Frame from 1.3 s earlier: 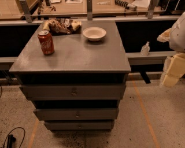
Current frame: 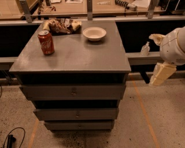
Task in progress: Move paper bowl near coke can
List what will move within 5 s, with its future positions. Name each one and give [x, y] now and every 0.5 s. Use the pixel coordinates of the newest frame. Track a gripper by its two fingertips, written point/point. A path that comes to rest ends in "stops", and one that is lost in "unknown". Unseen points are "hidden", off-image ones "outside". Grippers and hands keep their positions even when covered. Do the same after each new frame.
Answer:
white paper bowl: [95, 34] [95, 34] [95, 34] [95, 34] [95, 34] [95, 34] [95, 34] [95, 34] [95, 34] [94, 33] [92, 30]
robot gripper: [149, 37]/[150, 85] [142, 28]/[142, 76] [135, 19]/[134, 67] [124, 12]/[123, 56] [116, 9]/[115, 49] [111, 6]/[111, 48] [106, 10]/[108, 47] [100, 17]/[104, 44] [96, 27]/[98, 40] [95, 29]/[97, 40] [95, 34]/[96, 38]

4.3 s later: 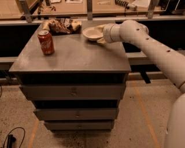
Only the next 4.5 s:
white paper bowl: [95, 34] [93, 31] [90, 30] [86, 29] [82, 29] [77, 32] [71, 35] [67, 37] [65, 39] [66, 43]
robot gripper: [95, 28]/[97, 41] [95, 32]/[96, 39] [93, 33]/[94, 37] [90, 32]/[91, 36] [87, 31]/[89, 36] [81, 33]/[84, 38] [76, 36]/[78, 40] [71, 38]/[74, 43] [69, 39]/[72, 44] [67, 31]/[76, 52]

